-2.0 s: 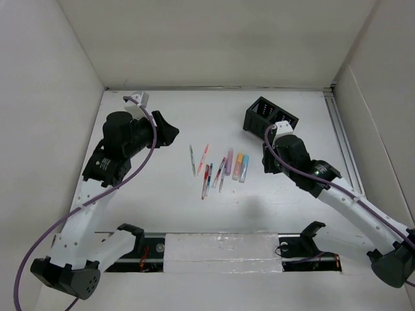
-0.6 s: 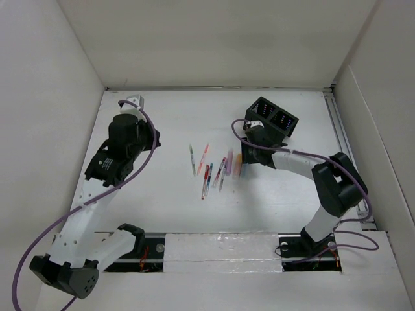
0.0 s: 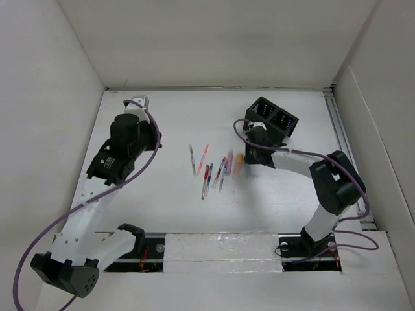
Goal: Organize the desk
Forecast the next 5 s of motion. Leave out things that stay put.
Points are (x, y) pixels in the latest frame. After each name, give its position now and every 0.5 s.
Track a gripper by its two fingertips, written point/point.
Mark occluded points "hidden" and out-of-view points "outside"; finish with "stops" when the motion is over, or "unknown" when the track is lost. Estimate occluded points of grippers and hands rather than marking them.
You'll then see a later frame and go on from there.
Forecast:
blue highlighter: (248, 167) (258, 135) hidden hidden (278, 124) hidden (278, 124) (278, 124) (278, 124) hidden (278, 124)
orange highlighter: (237, 166) (237, 166) (237, 166) (237, 166) (237, 166) (237, 166) (237, 166) (238, 165) (244, 158) (265, 121) (281, 109)
robot's left gripper: (159, 133)/(161, 133) (168, 135)/(173, 135) (173, 127)/(184, 128) (198, 122)/(211, 123) (192, 133)/(205, 133) (192, 133)/(204, 133) (188, 138)/(200, 138) (187, 140)/(199, 139) (187, 140)/(198, 140) (186, 141)/(198, 140) (184, 142)/(196, 141)
robot's right gripper: (248, 158)/(248, 158) (271, 106)/(274, 106) (291, 93)/(294, 93) (289, 97)/(292, 97) (282, 107)/(292, 108) (270, 113)/(270, 113) (240, 157)/(247, 156) (236, 160)/(245, 159) (239, 159)/(243, 159) (278, 99)/(282, 99) (284, 95)/(288, 96)

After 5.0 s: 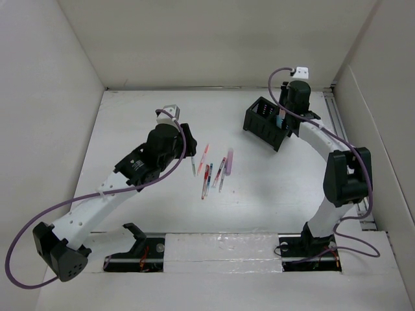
orange highlighter: (283, 108) (280, 120) hidden (279, 121) (279, 121) (279, 121) (279, 121) (279, 121) (279, 121) hidden (279, 121)
purple highlighter: (229, 161) (229, 161) (229, 161) (227, 161) (226, 161) (227, 161) (231, 161) (236, 160) (248, 150) (272, 120) (286, 110)
robot's right gripper: (284, 96)/(288, 96) (281, 103)/(295, 104) (248, 123)/(253, 122) (230, 152)/(240, 150) (225, 151)/(235, 150) (228, 149)/(230, 149) (230, 144)/(237, 143) (234, 152)/(241, 151) (237, 146)/(239, 146) (286, 98)/(289, 98) (288, 90)/(290, 90)

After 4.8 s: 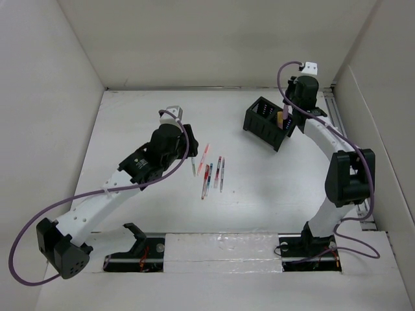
purple highlighter: (286, 108) (286, 115) (285, 121) stops
gray pen: (222, 175) (222, 175) (222, 175) (222, 175) (220, 174) (217, 174) (218, 174) (224, 175) (231, 174) (246, 139) (265, 100)
robot's left gripper: (185, 143)/(197, 142) (186, 143)/(198, 142) (186, 143)/(198, 142) (184, 141)/(195, 140) (180, 141)/(192, 140) (180, 143)/(192, 142) (180, 143)/(192, 142) (178, 144)/(190, 143) (166, 132)/(178, 129) (168, 132)/(179, 130) (172, 131)/(183, 129)
robot's right gripper: (289, 91)/(291, 91) (286, 100)/(289, 101) (281, 97)/(290, 97) (235, 143)/(240, 141) (224, 165)/(230, 163) (223, 163)/(227, 162) (216, 164)/(221, 162) (219, 163)/(220, 163) (225, 163)/(225, 163) (241, 115)/(241, 115) (271, 78)/(271, 78)

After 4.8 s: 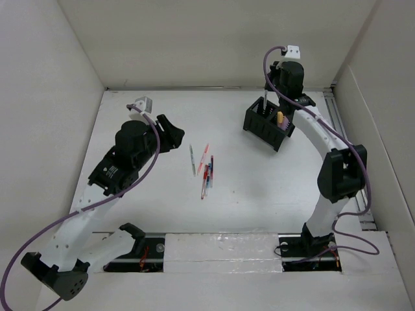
gray pen: (265, 98) (263, 104) (261, 109) (261, 110) (261, 110) (261, 110) (261, 110) (261, 110) hidden (261, 110) (261, 110)
dark pink pen: (211, 171) (211, 171) (211, 171) (211, 171) (211, 171) (211, 171) (214, 171) (227, 160) (245, 124) (257, 108) (261, 107)
robot's left gripper: (171, 133)/(183, 131) (169, 130)/(180, 126) (169, 129)/(181, 126) (171, 125)/(183, 122) (171, 128)/(183, 125) (171, 128)/(183, 126) (170, 128)/(182, 125) (166, 124)/(178, 122) stops
robot's right gripper: (267, 76)/(267, 76) (267, 81)/(267, 81) (261, 88)/(267, 88) (221, 136)/(226, 134) (210, 154)/(216, 152) (212, 156)/(215, 154) (212, 157)/(216, 156) (215, 156)/(215, 156) (246, 106)/(246, 106) (265, 74)/(265, 74) (260, 89)/(267, 89)

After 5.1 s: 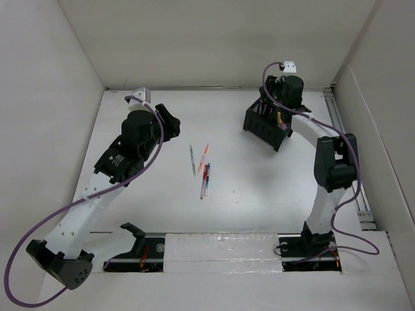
blue pen: (207, 179) (207, 179) (207, 179) (209, 179) (217, 179) (226, 172) (247, 127) (263, 92) (259, 104) stops
robot's right gripper: (260, 88)/(268, 88) (225, 117)/(225, 117) (211, 166)/(215, 164) (207, 168)/(211, 165) (209, 167)/(211, 166) (214, 165)/(214, 165) (246, 97)/(246, 97) (263, 76)/(263, 76) (259, 92)/(266, 91) (216, 119)/(217, 118) (207, 148)/(214, 145)

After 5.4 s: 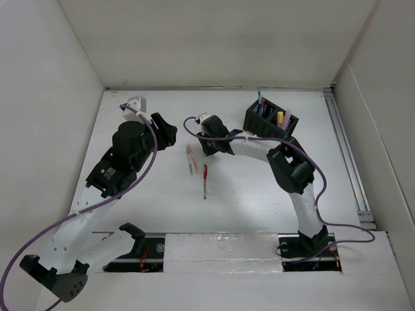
red pen: (205, 181) (205, 181) (205, 181) (201, 183) (202, 182) (221, 153) (253, 101) (264, 94) (260, 112) stops
neon orange pen: (193, 159) (188, 160) (189, 159) hidden (184, 159) (180, 156) stops
green pen: (189, 161) (176, 162) (165, 165) (159, 166) (157, 167) (154, 167) (148, 168) (150, 167) (154, 167) stops
robot's left gripper: (163, 130)/(175, 127) (160, 128)/(172, 126) (160, 126)/(172, 124) (164, 130)/(176, 128) (163, 130)/(175, 128) (159, 128)/(172, 125) (162, 129)/(174, 125) (158, 133)/(169, 128) (159, 132)/(171, 127) (153, 124)/(165, 119) (126, 112)/(139, 103)
robot's right gripper: (205, 150)/(209, 148) (196, 150)/(200, 147) (206, 170)/(212, 165) (201, 177)/(207, 172) (194, 178)/(198, 174) (212, 170)/(212, 170) (256, 78)/(256, 78) (258, 81)/(258, 81) (257, 96)/(266, 93) (212, 115)/(212, 115) (175, 151)/(177, 138)

